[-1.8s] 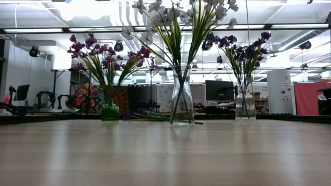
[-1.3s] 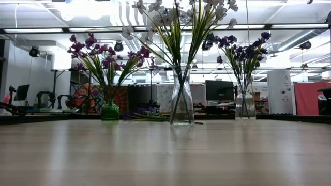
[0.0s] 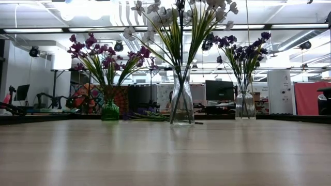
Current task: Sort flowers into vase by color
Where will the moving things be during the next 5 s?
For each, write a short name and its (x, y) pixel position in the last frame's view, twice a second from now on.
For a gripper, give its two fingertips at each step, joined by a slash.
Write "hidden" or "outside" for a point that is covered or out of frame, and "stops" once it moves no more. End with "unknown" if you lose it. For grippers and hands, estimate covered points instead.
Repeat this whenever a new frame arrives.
white flower bunch: (181, 25) (181, 28) (183, 32) (183, 37) (183, 42) (184, 50) stops
robot's right gripper: outside outside outside outside/(176, 2) outside outside outside outside outside (255, 45)/(261, 42) (238, 81)/(241, 79)

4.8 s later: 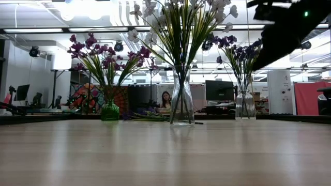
dark purple flower bunch: (157, 117) (157, 117) (157, 117) (157, 117) (157, 117) (157, 117) (157, 116) (156, 116) (173, 116) (200, 117) (216, 118)
robot's right gripper: (255, 67)/(259, 65) (228, 94)/(231, 95) (211, 95)/(215, 95) (201, 116)/(206, 114) (198, 121)/(204, 120) (199, 121)/(202, 120) (200, 121)/(200, 121) (202, 120)/(202, 120) (222, 117)/(222, 117) (263, 119)/(263, 119) (293, 116)/(293, 116)

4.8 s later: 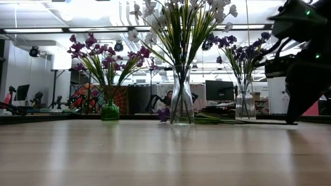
dark purple flower bunch: (216, 118) (216, 118) (215, 118) (215, 118) (219, 110) (222, 102) (226, 90) (228, 59) (231, 28) (271, 12) hidden
robot's right gripper: (289, 120)/(289, 120) (292, 112)/(292, 112) (251, 100)/(252, 100) (214, 110)/(218, 109) (212, 125)/(216, 124) (215, 120)/(215, 120) (229, 92)/(229, 93) (238, 64)/(238, 65) (235, 33)/(235, 33) outside outside

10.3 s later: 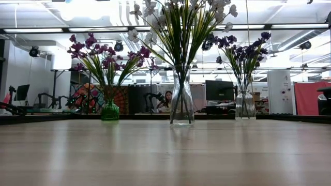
dark purple flower bunch: hidden hidden hidden hidden hidden (245, 25) (245, 32) (244, 38) (243, 40) (243, 43) (244, 46)
robot's right gripper: outside outside outside outside outside (243, 21)/(243, 21) (242, 35)/(242, 35) (240, 43)/(240, 43) (239, 45)/(239, 45) (240, 48)/(240, 48) (240, 50)/(241, 50)

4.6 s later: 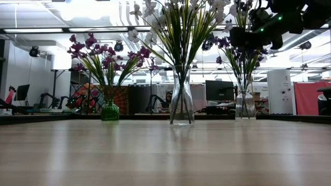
dark purple flower bunch: (244, 44) (245, 47) (245, 47) (245, 47) (244, 49) (244, 51) (247, 63) stops
robot's right gripper: (240, 48)/(240, 49) (240, 50)/(241, 50) (241, 50)/(241, 50) (242, 49)/(242, 49) (240, 54)/(240, 54) (239, 54)/(240, 54) (236, 54)/(244, 54) (235, 50)/(244, 51) (234, 46)/(246, 47) (233, 38)/(246, 39) (233, 40)/(247, 42)

